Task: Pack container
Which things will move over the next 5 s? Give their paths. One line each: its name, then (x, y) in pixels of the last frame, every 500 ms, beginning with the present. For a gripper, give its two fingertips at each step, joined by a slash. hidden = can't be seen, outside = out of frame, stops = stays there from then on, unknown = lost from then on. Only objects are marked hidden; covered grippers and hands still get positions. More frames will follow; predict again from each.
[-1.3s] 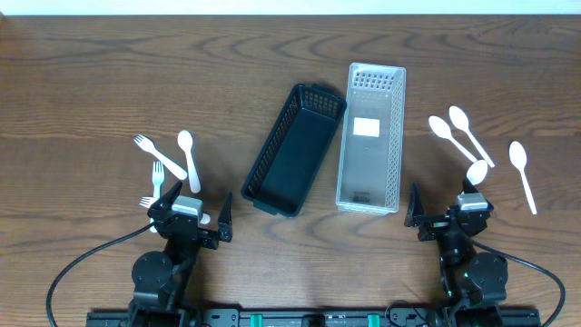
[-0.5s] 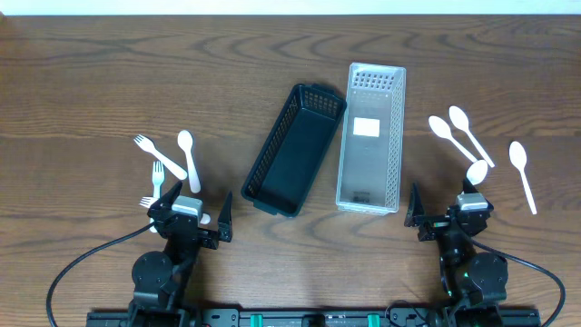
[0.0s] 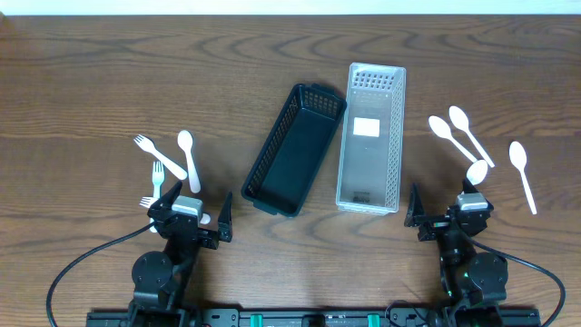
clear perforated basket: (371, 138) (371, 138) (371, 138) (371, 138) (371, 138) (371, 138) (370, 138) (365, 138) (359, 137) stops
robot's left gripper: (182, 183)/(229, 193) (182, 183)/(229, 193) (175, 160)/(223, 165) (188, 145)/(234, 140) (218, 143)/(221, 143) (226, 167)/(226, 167) (247, 180)/(248, 180) (260, 184)/(260, 184) (266, 188)/(267, 188) (273, 192)/(274, 193) (258, 167)/(259, 168)
robot's right gripper: (413, 184)/(463, 179) (412, 183)/(460, 180) (408, 165)/(457, 159) (398, 133)/(440, 124) (448, 139)/(448, 139) (413, 156)/(414, 156) (401, 156)/(403, 156) (397, 157)/(399, 157) (389, 157)/(393, 156) (388, 157)/(395, 155) (415, 143)/(417, 143)

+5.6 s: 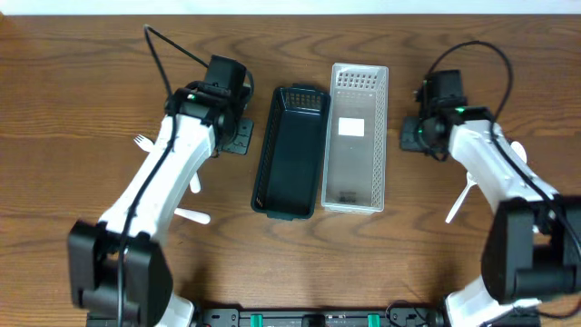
clear perforated basket: (356, 138) (350, 137) (344, 135) (344, 135) (344, 135) (344, 135) (345, 141) (345, 144) (350, 145) stops
robot's left gripper: (229, 139)/(230, 139) (230, 148)/(231, 148) (230, 148)/(231, 148) (230, 148)/(231, 148) (230, 148)/(231, 148) (231, 147)/(232, 147) (231, 147)/(232, 147) (231, 147)/(232, 147) (231, 148)/(232, 149) (230, 148)/(231, 148) (158, 148)/(208, 150)
robot's right gripper: (407, 139)/(411, 139) (373, 132)/(381, 132) (395, 136)/(402, 137) (383, 97)/(383, 97) (357, 143)/(357, 143) (357, 186)/(357, 186) (355, 205)/(355, 205) (355, 204)/(355, 204) (371, 196)/(371, 196) (352, 156)/(355, 155) (419, 66)/(470, 65)

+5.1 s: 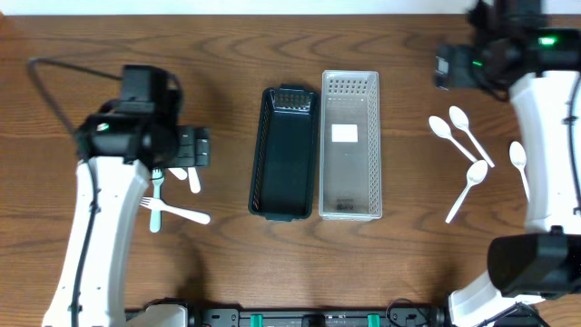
white plastic spoon: (451, 138) (451, 138) (451, 138) (451, 138) (453, 138) (455, 137) (457, 138) (457, 139) (450, 143) (442, 145) (417, 106)
robot's left gripper: (146, 151)/(196, 148) (136, 150)/(186, 141) stops
robot's right gripper: (447, 78)/(500, 80) (452, 132)/(493, 120) (435, 146)/(467, 134) (431, 162)/(461, 150) (424, 161)/(454, 146) (423, 149)/(454, 132) (436, 146)/(469, 132) (431, 150)/(463, 137) (438, 150)/(454, 143) (443, 147)/(443, 147) (425, 82)/(425, 82)

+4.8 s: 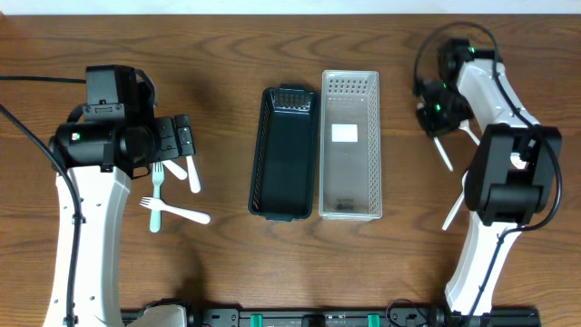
white plastic spoon: (437, 141) (387, 55) (370, 111) (354, 149) (350, 150) stops
white plastic spoon: (470, 134) (470, 134) (470, 134) (470, 134) (470, 134) (470, 134) (470, 134) (469, 135) (464, 140) (459, 141) (449, 106)
robot's right gripper: (433, 133)/(433, 133) (380, 55)/(381, 55) (356, 105)/(356, 105) (358, 144)/(359, 144) (344, 117)/(362, 118) (446, 71)/(494, 59) (459, 121)/(494, 109) (449, 140)/(480, 127) (452, 143)/(465, 137) (456, 142)/(459, 141) (459, 119)/(459, 119)

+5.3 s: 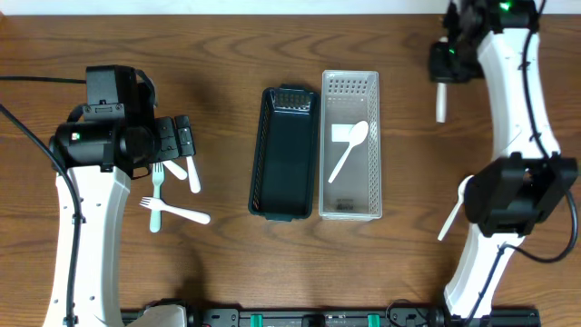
white plastic spoon: (442, 79) (341, 114) (342, 152) (330, 161) stops
white plastic spoon: (459, 204) hidden hidden (459, 204) (459, 204) (459, 204) (459, 204) (459, 204) (456, 201) (452, 197) (440, 163)
robot's right gripper: (436, 77)/(436, 77) (339, 107)/(340, 107) (342, 144)/(343, 144) (338, 128)/(360, 130) (447, 81)/(475, 98) (484, 110)/(517, 130) (453, 162)/(487, 186) (449, 181)/(479, 204) (443, 184)/(467, 204) (454, 193)/(458, 196) (455, 165)/(456, 165)

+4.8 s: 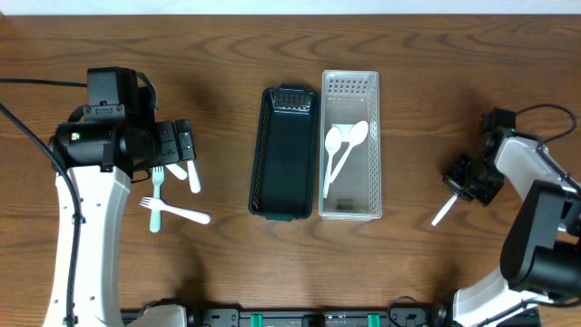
white plastic spoon: (454, 198) (419, 111) (359, 147) (347, 153) stops
white plastic spoon: hidden hidden (523, 174) (523, 174) (523, 174) (523, 174) (523, 174) (522, 175) (515, 165) (498, 137) (441, 90)
robot's right gripper: (456, 193)/(457, 193) (410, 105)/(411, 106) (358, 138)/(359, 138) (345, 145)/(363, 145) (479, 78)/(528, 77) (539, 139)/outside (512, 170)/(555, 174) (498, 171)/(534, 174) (511, 171)/(519, 172) (506, 173)/(506, 173) (441, 71)/(442, 71)

